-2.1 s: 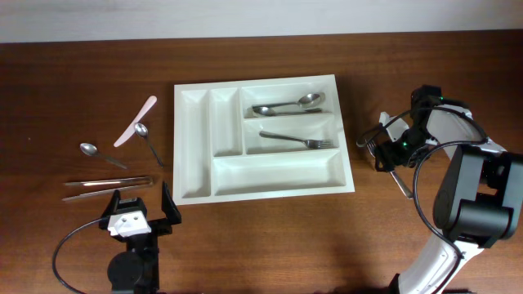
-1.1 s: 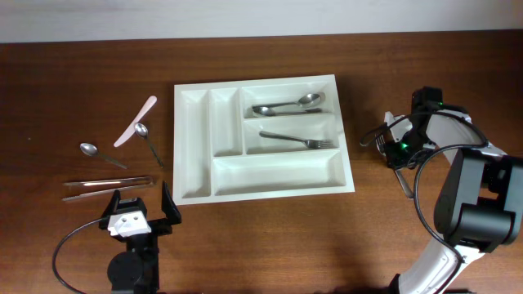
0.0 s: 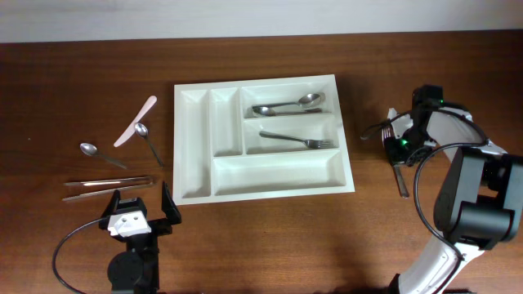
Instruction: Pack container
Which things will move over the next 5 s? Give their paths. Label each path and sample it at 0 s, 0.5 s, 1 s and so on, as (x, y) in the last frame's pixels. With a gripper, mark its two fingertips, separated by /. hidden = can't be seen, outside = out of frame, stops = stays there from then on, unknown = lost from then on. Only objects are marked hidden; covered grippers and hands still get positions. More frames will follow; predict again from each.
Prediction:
metal fork: (395, 162) (385, 124) (335, 103) (308, 116) (292, 126) (288, 131) stops
robot's left gripper: (118, 192)/(162, 183) (118, 192)/(162, 183) (118, 192)/(162, 183) (118, 192)/(162, 183) (118, 192)/(162, 183) (118, 192)/(162, 183) (118, 192)/(162, 183) (118, 192)/(162, 183) (114, 189)/(158, 179) (69, 156)/(119, 138) (88, 86)/(136, 76)
robot's right gripper: (394, 162)/(394, 161) (403, 115)/(404, 115) (329, 100)/(329, 100) (293, 113)/(293, 112) (289, 123)/(289, 122) (288, 134)/(286, 111) (305, 75)/(334, 49) (389, 70)/(427, 83) stops

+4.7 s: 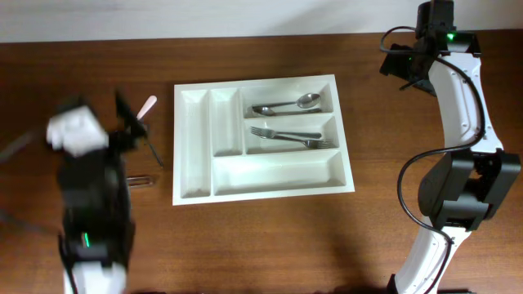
robot's left gripper: (66, 108)/(118, 89) (95, 96)/(141, 90) (130, 114)/(172, 111) (116, 119)/(154, 110) (116, 124)/(149, 112) (125, 138)/(152, 126) (127, 140)/(152, 128) (129, 138)/(153, 126) (133, 135)/(149, 128) (137, 133)/(148, 128) (140, 132)/(147, 128)

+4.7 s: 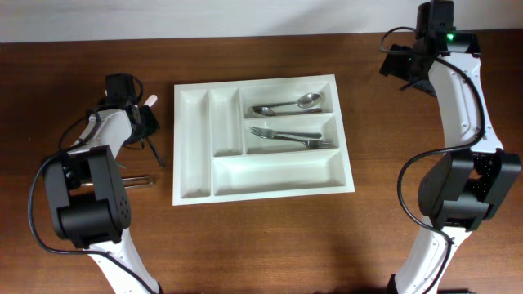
small metal teaspoon: (150, 143) (150, 142) (139, 115) (167, 124) (195, 133) stops
robot's left gripper: (139, 132)/(147, 129) (140, 131)/(147, 127) (129, 102)/(137, 98) (164, 100)/(172, 98) (179, 104)/(199, 103) (153, 105)/(176, 99) (71, 141)/(89, 124) (76, 164)/(92, 147) (79, 160)/(94, 143) (81, 158)/(95, 143) (85, 154)/(94, 145)

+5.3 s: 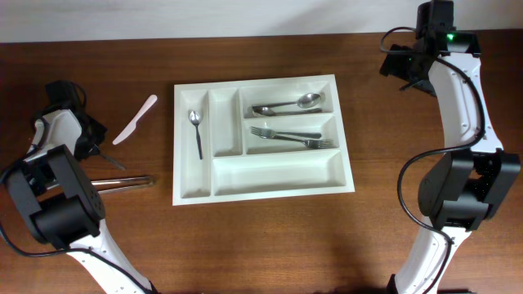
small metal teaspoon: (101, 155) (97, 145) (105, 100) (184, 98) (187, 110) (192, 125) (193, 132) stops
robot's left gripper: (87, 153)/(93, 146) (83, 142)/(90, 135) (94, 89)/(103, 83) (178, 83)/(188, 80) (188, 100)/(198, 99) (180, 100)/(195, 99) (134, 94)/(155, 90) (106, 85)/(134, 84) (133, 103)/(158, 106) (136, 102)/(159, 106) (139, 112)/(158, 115)

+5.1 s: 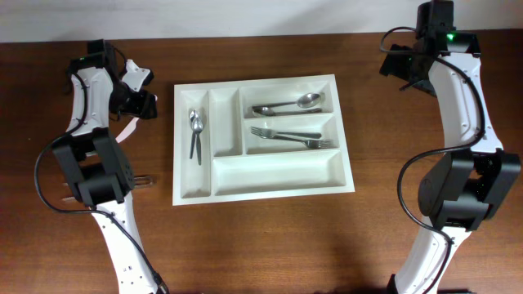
pale pink plastic knife: (136, 120) (136, 120) (134, 119) (135, 118) (135, 106) (177, 100) (214, 107) (224, 116) (226, 126) stops
robot's left gripper: (138, 114)/(157, 117) (136, 113)/(148, 115) (138, 113)/(141, 114) (137, 113)/(140, 113) (128, 91)/(132, 91) (184, 83)/(188, 84) (222, 102)/(226, 102) (220, 106)/(224, 106) (216, 115)/(233, 113) (207, 96)/(227, 94) (101, 81)/(127, 72)

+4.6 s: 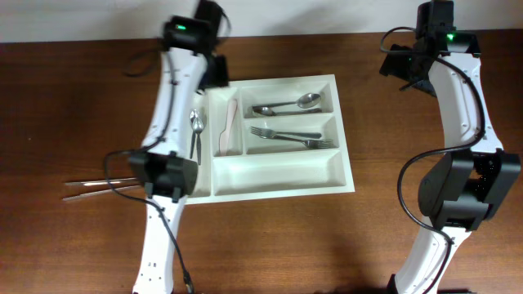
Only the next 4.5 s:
metal tongs: (110, 186) (110, 186) (110, 186) (110, 186) (110, 186) (110, 185) (110, 185) (106, 179) (99, 169) (93, 159)
robot's left gripper: (192, 84)/(214, 80) (91, 86)/(117, 77) (100, 102)/(121, 96) (102, 103)/(123, 96) (114, 117)/(132, 110) (103, 167)/(114, 153) (118, 204)/(122, 186) (119, 190)/(121, 178) (121, 187)/(121, 187) (110, 160)/(110, 160)

